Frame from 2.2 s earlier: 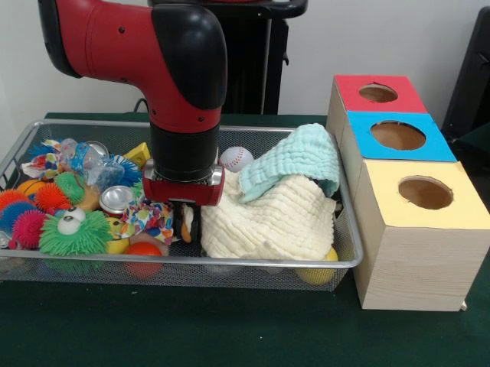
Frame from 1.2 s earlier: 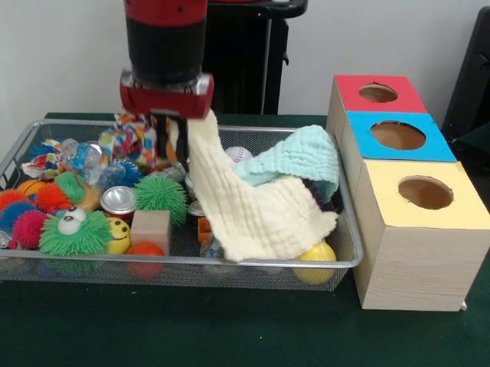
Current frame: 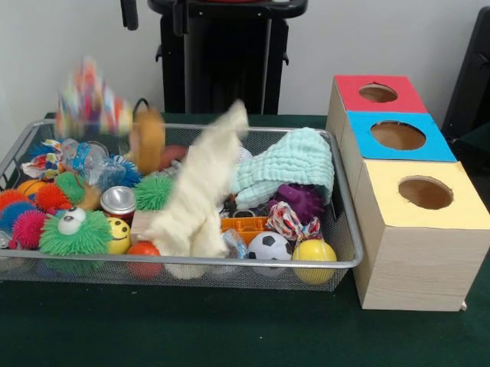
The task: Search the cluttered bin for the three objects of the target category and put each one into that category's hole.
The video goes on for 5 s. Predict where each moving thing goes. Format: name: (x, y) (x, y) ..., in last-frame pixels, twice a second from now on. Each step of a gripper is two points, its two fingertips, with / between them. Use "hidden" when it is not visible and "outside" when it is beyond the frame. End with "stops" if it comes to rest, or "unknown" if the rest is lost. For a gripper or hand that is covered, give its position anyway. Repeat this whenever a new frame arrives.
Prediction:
small brown plush animal: (149, 141) (127, 141) (127, 141) (127, 141) (127, 141) (127, 141) (127, 141) (127, 142) (125, 145) (123, 147) (122, 149)
cream cloth: (197, 199) (195, 216) stops
crumpled multicolored wrapper: (92, 103) (79, 182) stops
gripper: (169, 32)/(132, 28) (176, 46)/(140, 43) (177, 85)/(143, 81) (164, 117)/(133, 113) (142, 128)/(114, 124) (130, 134)/(103, 130) (130, 136)/(104, 133) (129, 139)/(104, 136) (133, 145)/(109, 142) (134, 148)/(110, 146) (122, 153)/(120, 153)

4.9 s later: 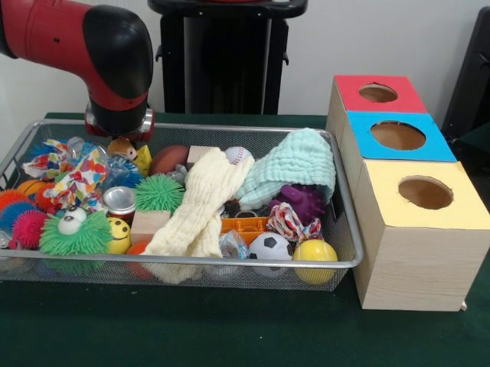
small brown plush animal: (122, 149) (127, 146) (140, 135) (190, 102) (301, 63) (380, 59) (384, 75) (369, 87) (368, 83) (377, 76) (384, 76)
gripper: (123, 152)/(120, 152) (122, 153)/(119, 152) (142, 142)/(139, 142) (189, 111)/(185, 111) (308, 70)/(304, 70) (399, 64)/(395, 65) (388, 86)/(385, 87) (366, 97)/(362, 97) (371, 88)/(368, 87) (384, 78)/(381, 78) (391, 78)/(388, 77)

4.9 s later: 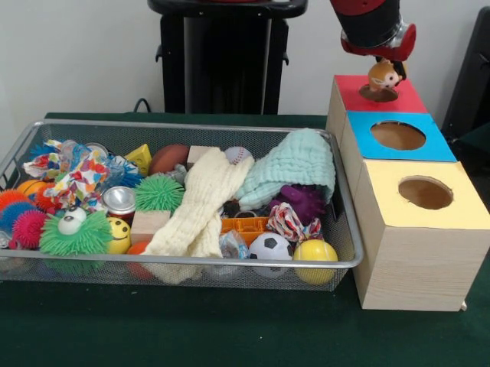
gripper: (392, 77)/(389, 77) (388, 80)/(386, 79) (388, 81)/(385, 81) (387, 82)/(384, 81) (386, 82)/(383, 82) (386, 83)/(383, 82) (385, 82)/(382, 82) (385, 83)/(382, 83) stops

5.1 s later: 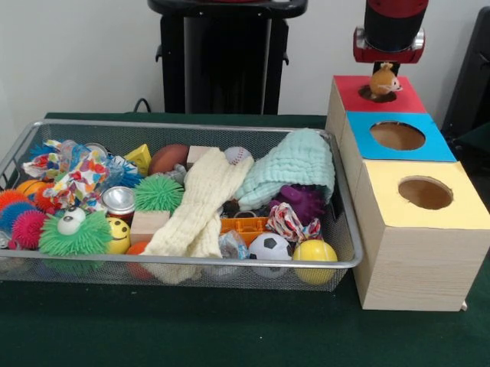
small brown plush animal: (384, 81) (372, 93) (366, 103) (367, 104) (367, 104) (367, 105) (369, 107) (369, 108) (369, 108) (368, 106) (364, 100)
gripper: (381, 84)/(377, 84) (360, 106)/(357, 106) (358, 121)/(355, 121) (358, 121)/(355, 121) (359, 120)/(356, 120) (368, 120)/(355, 120) (372, 120)/(355, 121) (366, 122)/(362, 122) (366, 122)/(362, 122) (367, 118)/(363, 118) (361, 110)/(357, 110)

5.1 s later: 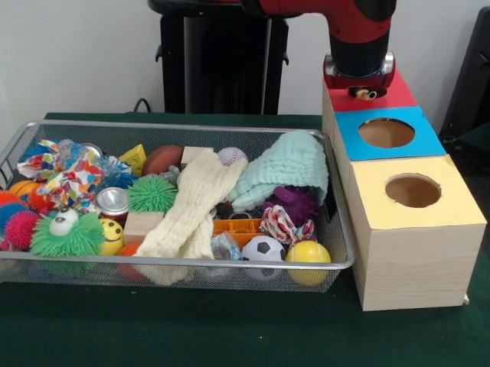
small brown plush animal: (364, 99) (363, 93) (363, 89) (364, 88) (367, 89) (366, 89) (366, 88) (366, 83) stops
gripper: (361, 109)/(357, 109) (359, 101)/(355, 101) (359, 95)/(355, 95) (366, 93)/(353, 94) (374, 92)/(351, 94) (361, 93)/(358, 93) (353, 92)/(353, 92) (339, 90)/(339, 90) (339, 96)/(339, 96) (359, 102)/(359, 102) (363, 92)/(363, 92)

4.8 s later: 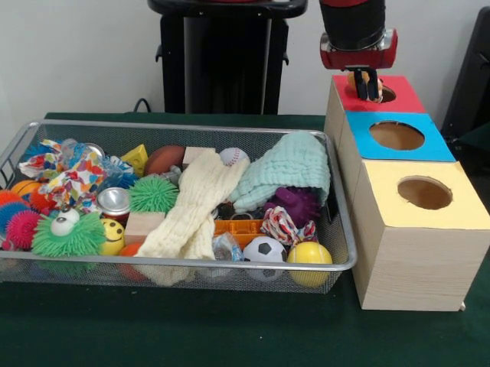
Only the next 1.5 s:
small brown plush animal: (364, 84) (364, 82) (374, 91) hidden
gripper: (365, 98)/(365, 98) (352, 85)/(352, 85) (321, 83)/(321, 83) (311, 82)/(311, 82)

